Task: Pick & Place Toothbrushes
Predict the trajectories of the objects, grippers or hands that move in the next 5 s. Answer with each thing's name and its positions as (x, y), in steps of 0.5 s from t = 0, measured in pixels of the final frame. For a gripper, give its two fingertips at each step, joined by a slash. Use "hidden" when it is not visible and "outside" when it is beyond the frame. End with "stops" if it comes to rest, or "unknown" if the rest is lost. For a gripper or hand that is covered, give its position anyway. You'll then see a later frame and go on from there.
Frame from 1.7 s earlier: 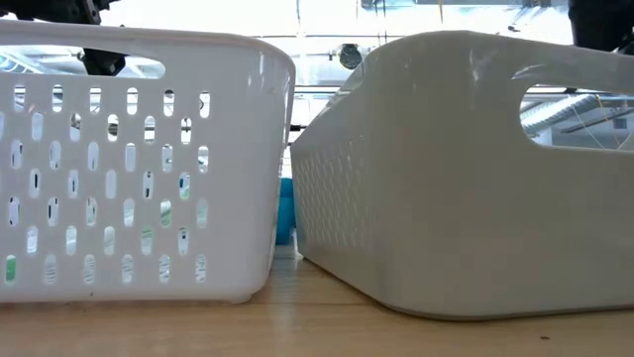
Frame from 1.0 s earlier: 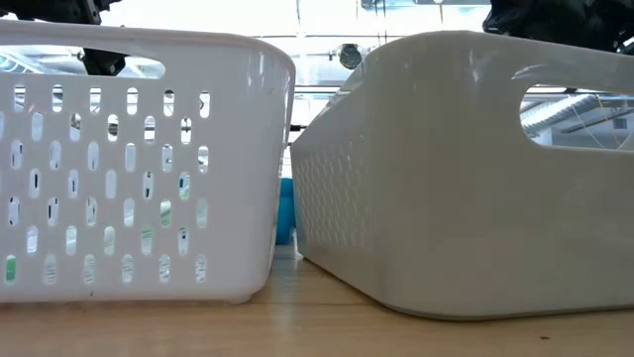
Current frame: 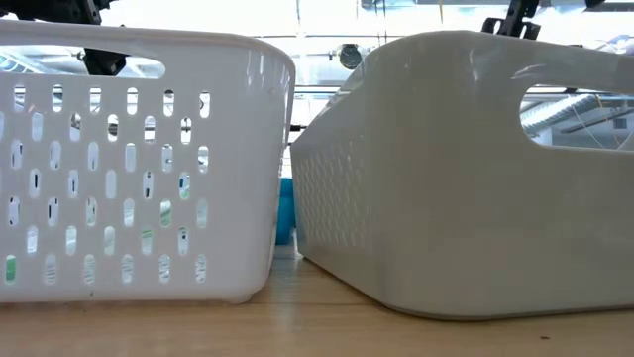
packaged purple toothbrush: hidden (456, 0) (471, 24) (483, 63) (475, 103) hidden hidden hidden hidden hidden hidden
right gripper: outside outside (428, 46)/(438, 42) (437, 71)/(447, 67) (434, 115)/(445, 113) (427, 155)/(441, 154) (415, 155)/(452, 155) (415, 131)/(471, 131) (458, 94)/(511, 96) (536, 97)/(576, 86) (569, 146)/(604, 137)

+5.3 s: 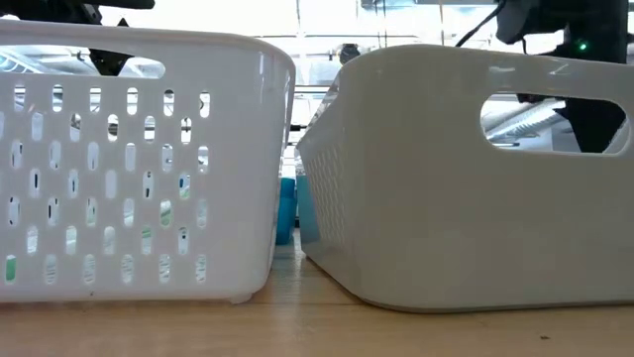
packaged white toothbrush: hidden hidden hidden hidden hidden hidden hidden hidden (428, 25) (435, 9) hidden
right gripper: (577, 178)/(610, 177) (561, 203)/(602, 203) (540, 226)/(584, 226) (526, 242)/(569, 242) (531, 248)/(558, 248) (536, 245)/(546, 245) (525, 236)/(535, 236) (472, 136)/(481, 138) (424, 20)/(430, 24) outside outside

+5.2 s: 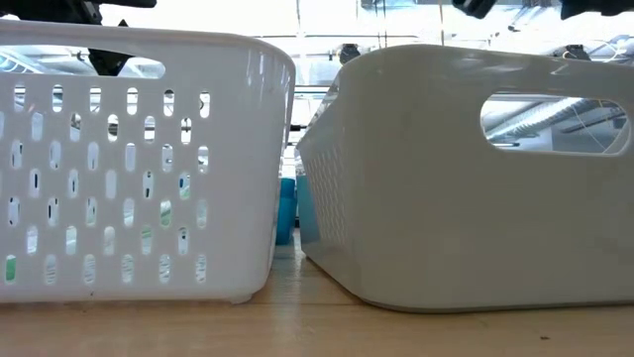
packaged white toothbrush: hidden hidden hidden (393, 10) (425, 49) (458, 88) (475, 119) (471, 139) (464, 133) (416, 61) (439, 87)
right gripper: outside outside outside (408, 10)/(418, 10) (416, 49)/(426, 49) (425, 88)/(435, 88) (432, 121)/(442, 121) (436, 145)/(446, 145) (434, 137)/(444, 137) (352, 67)/(362, 71) (380, 89)/(390, 92)

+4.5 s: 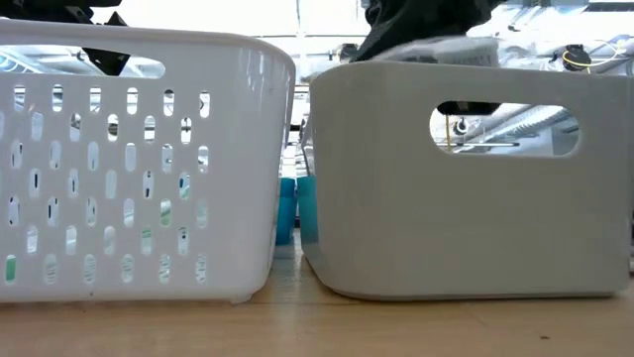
packaged white toothbrush: (416, 61) (439, 87) (462, 112) (467, 129) (472, 146) (479, 149) (495, 131) hidden hidden hidden hidden
right gripper: (352, 67)/(362, 71) (380, 89)/(390, 92) (408, 111)/(418, 113) (422, 129)/(432, 131) (436, 148)/(445, 148) (444, 155)/(456, 155) (428, 141)/(474, 139) (404, 121)/(462, 121) (456, 69)/(510, 71) outside outside

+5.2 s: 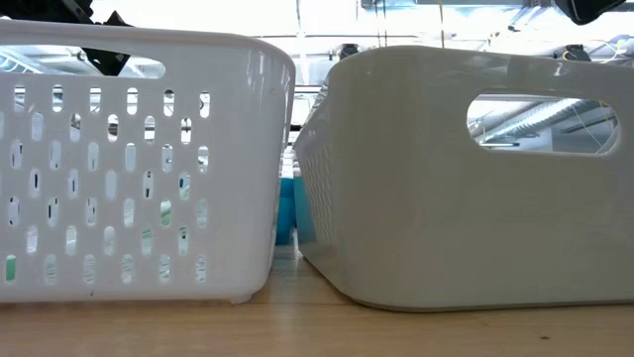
right gripper: outside outside outside (592, 145)/(629, 145) (580, 178)/(621, 178) (567, 211)/(614, 211) (559, 232)/(608, 232) (558, 236)/(605, 236) (567, 240)/(602, 240) (581, 243)/(598, 243) (586, 243)/(598, 243)

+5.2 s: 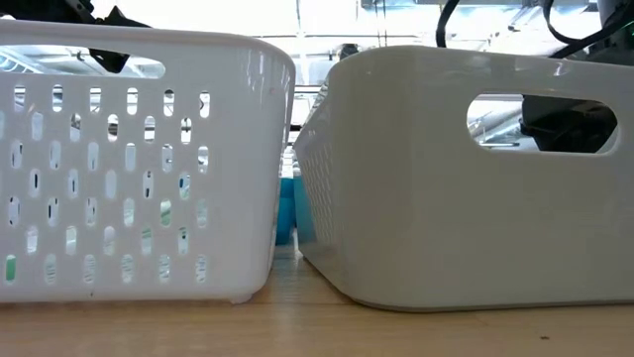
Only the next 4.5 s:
packaged dark toothbrush: hidden hidden hidden hidden (514, 98) (501, 85) hidden hidden hidden (424, 10)
right gripper: (588, 243)/(598, 243) (592, 220)/(602, 220) (596, 197)/(606, 197) (533, 122)/(543, 124) (480, 63)/(489, 67) (468, 52)/(475, 56) outside outside outside (416, 2)/(426, 2)

